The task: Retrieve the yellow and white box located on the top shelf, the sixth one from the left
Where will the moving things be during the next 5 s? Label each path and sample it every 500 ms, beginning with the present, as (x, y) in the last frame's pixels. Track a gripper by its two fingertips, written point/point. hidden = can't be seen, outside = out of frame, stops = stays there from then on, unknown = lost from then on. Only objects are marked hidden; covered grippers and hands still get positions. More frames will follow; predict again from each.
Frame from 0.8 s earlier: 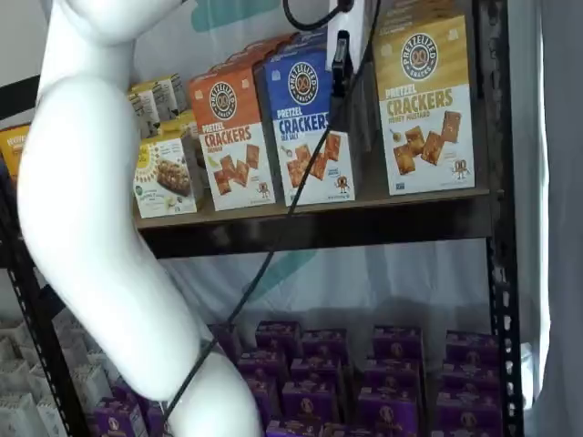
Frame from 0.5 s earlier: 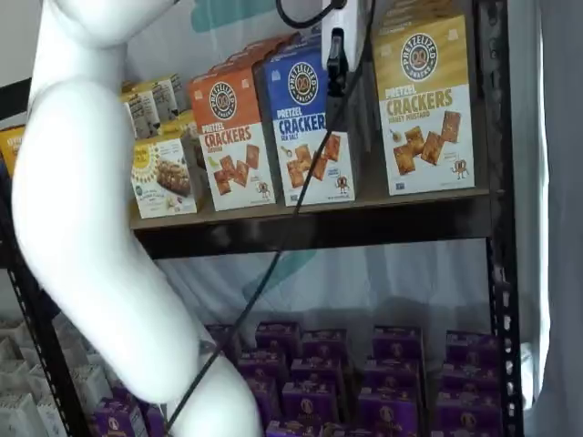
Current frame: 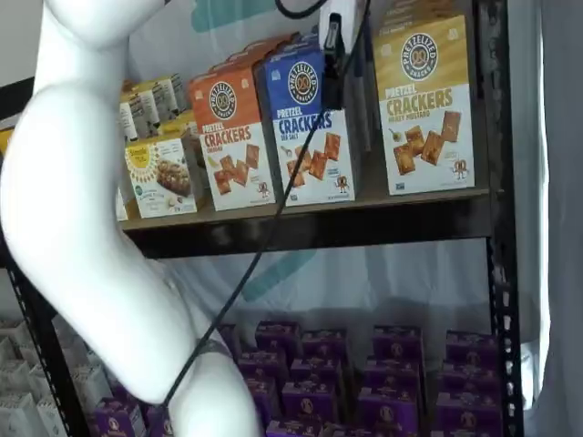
gripper: (332, 106)/(344, 72) (350, 71)/(362, 21) (384, 58)/(388, 8) (391, 55)/(392, 10) (392, 59)/(394, 17) (397, 59)/(398, 22) (398, 65)/(399, 33) (398, 68)/(400, 41) (400, 67)/(401, 41) (399, 64)/(401, 41) (398, 62)/(400, 42)

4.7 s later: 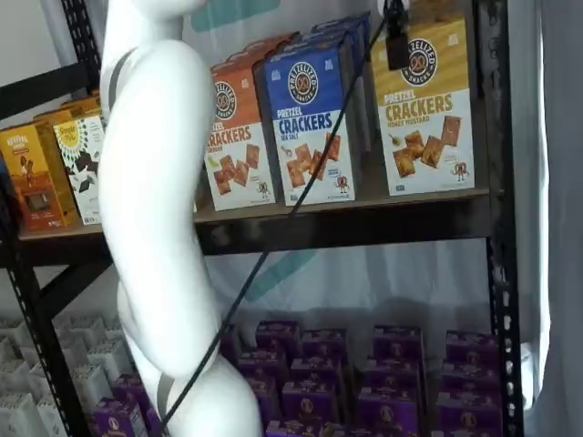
yellow and white pretzel cracker box: (423, 109) (422, 110) (422, 110) (420, 109) (422, 106) (421, 106) (415, 112) (394, 129) (370, 147) (342, 170) (321, 186)
gripper: (399, 64)/(401, 41) (397, 61)/(399, 40) (397, 58)/(398, 39) (396, 56)/(398, 37) (397, 52)/(399, 33) (396, 51)/(398, 33) (390, 55)/(393, 36) (374, 64)/(377, 45) (342, 86)/(348, 69) (314, 109)/(322, 92) (291, 126)/(302, 110)

